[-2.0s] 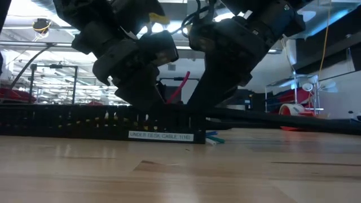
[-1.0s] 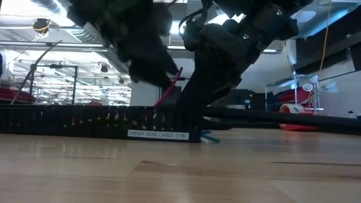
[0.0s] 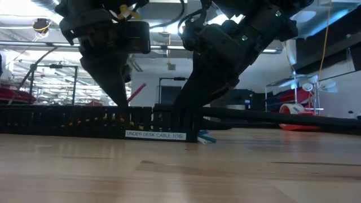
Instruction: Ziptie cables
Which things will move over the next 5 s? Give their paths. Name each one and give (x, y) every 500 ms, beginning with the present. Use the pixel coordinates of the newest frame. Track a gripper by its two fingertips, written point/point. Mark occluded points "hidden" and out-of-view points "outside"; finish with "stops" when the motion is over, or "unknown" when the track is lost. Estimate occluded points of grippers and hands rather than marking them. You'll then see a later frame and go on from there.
red wire: (117, 116) (115, 119) (120, 121) (124, 122) (123, 121) (121, 121) (121, 121) (121, 121) (121, 121) (124, 121) (125, 121)
blue wire: (202, 133) (204, 133) (206, 133) (207, 133) (204, 134) (202, 133) (203, 133) (204, 133) (204, 133) (214, 134) (217, 134)
green wire: (207, 138) (208, 138) (210, 138) (212, 138) (219, 139) (215, 138) (216, 138) (217, 138) (217, 138) (223, 139) (225, 139)
white wire: (202, 140) (203, 140) (206, 140) (207, 140) (208, 142) (205, 141) (206, 141) (206, 141) (206, 141) (216, 141) (219, 141)
black cable: (30, 71) (21, 73) (19, 91) (24, 77) (55, 94) (48, 82) (49, 82) (49, 82) (49, 81) (38, 75) (25, 73)
robot's left gripper: (118, 112)/(118, 112) (105, 129)/(105, 129) (108, 146)/(108, 146) (127, 148)/(127, 148) (152, 138)/(151, 138) (144, 122)/(134, 121) (145, 85)/(138, 82) (147, 96)/(137, 90) (144, 118)/(128, 117) (151, 128)/(138, 127) (152, 128)/(140, 128)
robot's right gripper: (180, 122)/(185, 123) (180, 122)/(185, 124) (181, 122)/(186, 124) (173, 115)/(178, 118) (171, 113)/(177, 117) (173, 115)/(178, 118) (174, 116)/(179, 119) (175, 117)/(179, 120) (174, 116)/(179, 119) (171, 112)/(176, 117) (166, 114)/(172, 118)

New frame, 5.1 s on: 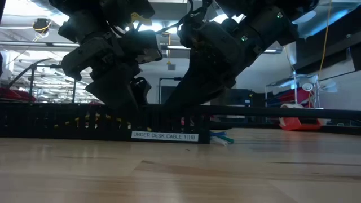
black slotted cable duct: (103, 122) (100, 122) (97, 122) (96, 122) (96, 122) (96, 122) (95, 122) (93, 122) stops
long black duct cover: (256, 112) (254, 112) (252, 112) (252, 112) (252, 112) (252, 112) (250, 112) (246, 111) (243, 110) (241, 110) (240, 110)
red wire: (125, 121) (121, 121) (117, 121) (116, 121) (116, 121) (116, 121) (115, 121) (114, 121) stops
yellow wire: (104, 120) (98, 120) (91, 120) (90, 120) (90, 120) (90, 120) (89, 120) (85, 119) stops
blue wire: (218, 134) (212, 134) (205, 134) (204, 134) (204, 134) (204, 134) (202, 134) (201, 134) (199, 133) (197, 132) (194, 131)
green wire: (225, 139) (219, 138) (214, 138) (213, 138) (213, 138) (213, 138) (211, 138) (210, 139) (208, 139) (205, 138) (202, 138)
white wire: (219, 141) (213, 141) (207, 140) (206, 140) (206, 140) (206, 140) (204, 140) (202, 141) (200, 141) (197, 141) (195, 140)
black cable: (23, 73) (18, 71) (13, 69) (12, 69) (12, 68) (11, 68) (9, 67) (8, 68) (8, 69) (10, 70) (13, 71)
robot's left gripper: (151, 128)/(140, 128) (149, 129)/(137, 127) (150, 129)/(139, 125) (137, 87)/(129, 81) (133, 81)/(125, 71) (124, 104)/(108, 99) (131, 122)/(119, 119) (130, 122)/(121, 120) (134, 119)/(123, 116) (120, 88)/(108, 76) (116, 92)/(105, 80)
robot's right gripper: (166, 114)/(172, 117) (158, 111)/(163, 115) (159, 113)/(164, 117) (160, 114)/(165, 118) (159, 112)/(164, 116) (158, 111)/(163, 116) (156, 109)/(161, 113) (134, 109)/(143, 114) stops

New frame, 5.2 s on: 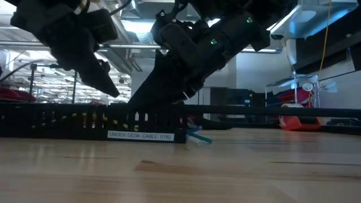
black slotted cable duct: (90, 122) (90, 122) (90, 122) (90, 122) (92, 122) (93, 122) (98, 122) (104, 122) (106, 122) (105, 121) (99, 116)
red wire: (111, 121) (111, 121) (111, 121) (111, 121) (112, 121) (113, 121) (119, 121) (125, 121) (127, 121) (127, 120) (122, 116)
yellow wire: (83, 119) (83, 119) (83, 119) (83, 119) (86, 119) (88, 120) (95, 120) (104, 121) (106, 121) (106, 120) (98, 112)
blue wire: (193, 130) (193, 130) (193, 130) (193, 130) (196, 130) (199, 130) (209, 131) (222, 131) (225, 131) (223, 131) (214, 131)
green wire: (201, 138) (201, 138) (201, 138) (201, 138) (203, 138) (205, 138) (214, 138) (226, 138) (228, 139) (227, 139) (219, 138)
white wire: (194, 140) (194, 140) (194, 140) (194, 140) (197, 140) (200, 140) (210, 140) (223, 141) (225, 141) (224, 141) (214, 139)
black cable: (14, 71) (13, 73) (13, 74) (14, 74) (13, 76) (12, 78) (13, 79) (14, 80) (14, 79) (13, 76) (10, 67)
robot's left gripper: (116, 95)/(105, 84) (96, 107)/(70, 98) (114, 97)/(93, 88) (102, 115)/(83, 113) (105, 120)/(87, 119) (110, 118)/(92, 118) (118, 124)/(102, 123) (127, 123)/(113, 122) (132, 120)/(118, 119) (131, 121)/(119, 117) (127, 118)/(113, 115)

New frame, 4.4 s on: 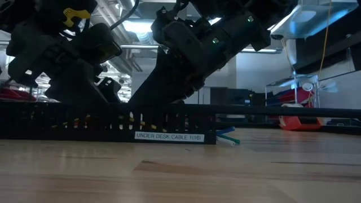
black slotted cable duct: (106, 122) (100, 117) (97, 113) (96, 114) (98, 120) stops
red wire: (127, 121) (123, 117) (120, 114) (118, 114) (120, 119) stops
yellow wire: (107, 121) (100, 114) (95, 110) (94, 110) (97, 117) (98, 120) stops
blue wire: (225, 131) (216, 131) (210, 131) stops
green wire: (228, 139) (220, 138) (215, 137) stops
white wire: (226, 141) (216, 140) (209, 139) stops
black cable: (14, 78) (11, 69) (9, 62) (10, 58) (14, 69) (16, 72) (15, 70) (15, 70) (15, 71) (13, 73) (12, 75)
robot's left gripper: (132, 120)/(119, 118) (130, 119)/(117, 116) (120, 106)/(107, 100) (117, 110)/(107, 102) (122, 110)/(102, 100) (111, 83)/(90, 64) (108, 85)/(93, 61) (114, 85)/(102, 62) (94, 96)/(63, 77) (103, 116)/(76, 112) (109, 119)/(94, 117)
robot's right gripper: (131, 106)/(139, 110) (131, 106)/(139, 110) (127, 99)/(135, 104) (127, 101)/(136, 105) (129, 105)/(138, 108) (128, 104)/(136, 108) (127, 103)/(136, 107) (127, 103)/(136, 107) (128, 104)/(137, 108) (128, 104)/(137, 108) (122, 103)/(132, 108)

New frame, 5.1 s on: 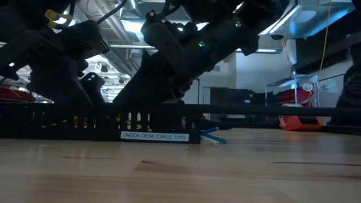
black slotted cable duct: (98, 122) (100, 122) (103, 122) (106, 122) stops
red wire: (120, 121) (123, 121) (126, 120) (129, 120) stops
yellow wire: (96, 120) (101, 120) (106, 120) (110, 120) (110, 119) (111, 119) (111, 119) (113, 119) (114, 119) (113, 118) (111, 117)
blue wire: (209, 131) (216, 131) (222, 130) (227, 130) (228, 130) (228, 130) (228, 130) (228, 130) (228, 130) (229, 128) (230, 126)
green wire: (214, 138) (220, 138) (225, 138) (230, 138) (230, 138) (230, 138) (231, 137) (230, 137) (229, 137) (231, 137) (233, 138)
white wire: (210, 140) (216, 140) (222, 140) (227, 140) (228, 140) (228, 140) (228, 140) (228, 140) (228, 139) (229, 138) (230, 137)
robot's left gripper: (109, 123)/(96, 122) (112, 126)/(97, 126) (119, 121)/(107, 119) (122, 119)/(107, 114) (120, 104)/(105, 95) (90, 89)/(68, 73) (91, 109)/(65, 103) (90, 127)/(65, 127) (90, 130)/(72, 130) (89, 130)/(72, 130) (92, 127)/(74, 125)
robot's right gripper: (115, 103)/(126, 109) (109, 101)/(121, 107) (104, 99)/(116, 105) (108, 102)/(118, 106) (109, 80)/(123, 87) (141, 83)/(151, 92) (130, 94)/(144, 99) (129, 102)/(143, 104) (130, 92)/(142, 93) (146, 116)/(152, 118) (136, 110)/(142, 113)

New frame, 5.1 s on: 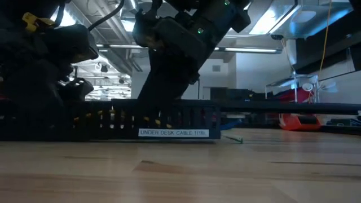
black slotted cable duct: (107, 121) (104, 121) (101, 122) (102, 121) (106, 122) (108, 122) (114, 121) (120, 121) (120, 121) (133, 121) (136, 121)
long black duct cover: (240, 107) (236, 107) (234, 108) (232, 108) (231, 107) (230, 107) (228, 107) (227, 106) stops
red wire: (129, 119) (126, 119) (122, 120) (123, 120) (127, 120) (131, 120) (138, 120) (146, 120) (147, 120) (167, 121) (173, 121)
yellow wire: (111, 117) (104, 118) (100, 118) (100, 118) (104, 118) (109, 118) (118, 117) (127, 117) (130, 117) (153, 117) (161, 118)
blue wire: (231, 125) (227, 126) (221, 128) (223, 128) (231, 128) (235, 128) (247, 128) (259, 127) (260, 127) (285, 126) (292, 127)
green wire: (233, 139) (230, 139) (224, 138) (226, 139) (233, 139) (236, 139) (248, 140) (259, 141) (259, 141) (284, 142) (290, 142)
white wire: (231, 136) (227, 138) (221, 139) (223, 140) (230, 140) (234, 140) (247, 140) (260, 139) (260, 140) (286, 139) (293, 140)
black cable: hidden hidden hidden (9, 69) (9, 70) (8, 74) (8, 77) (8, 81) hidden (25, 90) (31, 87)
robot's left gripper: (92, 127)/(74, 126) (89, 131)/(71, 129) (97, 124)/(76, 115) (103, 126)/(90, 124) (111, 126)/(92, 122) (79, 118)/(52, 112) (90, 124)/(75, 121) (100, 125)/(83, 119) (69, 120)/(41, 113) (85, 126)/(71, 122) (98, 128)/(81, 121)
robot's right gripper: (132, 108)/(139, 112) (129, 116)/(136, 120) (125, 115)/(134, 120) (113, 109)/(124, 115) (111, 111)/(123, 116) (115, 114)/(126, 118) (109, 108)/(120, 115) (102, 107)/(115, 115) (107, 111)/(120, 117) (100, 105)/(114, 113) (103, 108)/(116, 115)

